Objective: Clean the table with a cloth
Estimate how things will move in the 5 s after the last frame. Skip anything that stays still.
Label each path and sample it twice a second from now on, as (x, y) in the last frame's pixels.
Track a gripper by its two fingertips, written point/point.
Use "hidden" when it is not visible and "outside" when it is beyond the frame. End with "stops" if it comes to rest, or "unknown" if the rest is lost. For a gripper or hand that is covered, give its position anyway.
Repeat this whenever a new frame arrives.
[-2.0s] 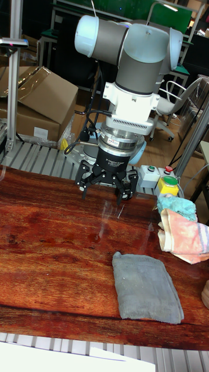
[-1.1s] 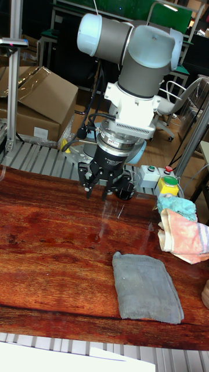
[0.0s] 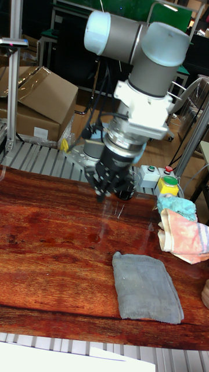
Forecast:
gray cloth: (146, 288) (146, 288) (146, 288) (146, 288) (146, 288) (146, 288) (146, 288) (146, 288) (147, 290) (147, 291) (146, 293)
black two-finger gripper: (98, 201)/(101, 202) (122, 228)/(125, 227) (129, 252)/(147, 248) (133, 270)/(159, 263) (136, 281)/(165, 272) (135, 288)/(163, 278) (135, 292)/(162, 281) (134, 290)/(162, 280) (133, 293)/(161, 284) (132, 296)/(160, 288) (136, 298)/(154, 292)

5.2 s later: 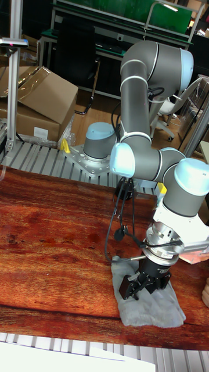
gray cloth: (146, 294) (144, 294) (136, 290) (128, 285) (112, 267) (96, 249) (88, 238) (89, 233) (89, 230) (82, 232) (76, 233)
black two-finger gripper: (137, 299)/(151, 293) (136, 298)/(147, 293) (131, 295)/(140, 289) (124, 290)/(132, 284) (108, 272)/(116, 267) (92, 252)/(99, 247) (84, 239)/(91, 234) (83, 235)/(90, 231) (79, 233)/(86, 230) (66, 236)/(73, 233) (56, 239)/(63, 235)

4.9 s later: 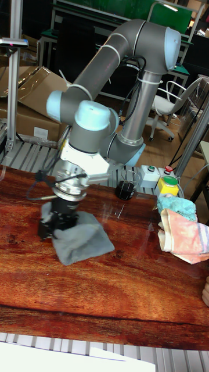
gray cloth: (77, 233) (71, 232) (65, 231) (64, 229) (81, 227) (98, 225) (102, 224) (84, 225) (67, 227) (69, 224) (79, 218)
black two-finger gripper: (56, 239)/(63, 235) (56, 238)/(64, 234) (57, 237)/(65, 234) (62, 236)/(69, 233) (83, 235)/(90, 232) (103, 233)/(111, 231) (107, 232)/(114, 229) (86, 232)/(92, 228) (64, 232)/(70, 227) (65, 228)/(72, 224) (75, 223)/(82, 219)

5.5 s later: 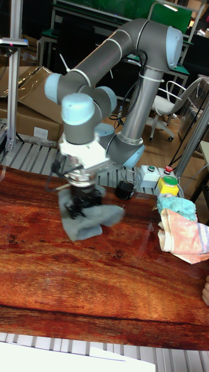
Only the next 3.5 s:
gray cloth: (88, 213) (109, 223) (130, 232) (126, 239) (122, 245) (119, 246) (117, 246) (116, 245)
black two-finger gripper: (85, 217)/(91, 214) (110, 223)/(117, 220) (135, 229)/(143, 227) (108, 227)/(114, 224) (81, 224)/(85, 222) (70, 221)/(74, 219) (63, 217)/(66, 216) (59, 215)/(62, 214)

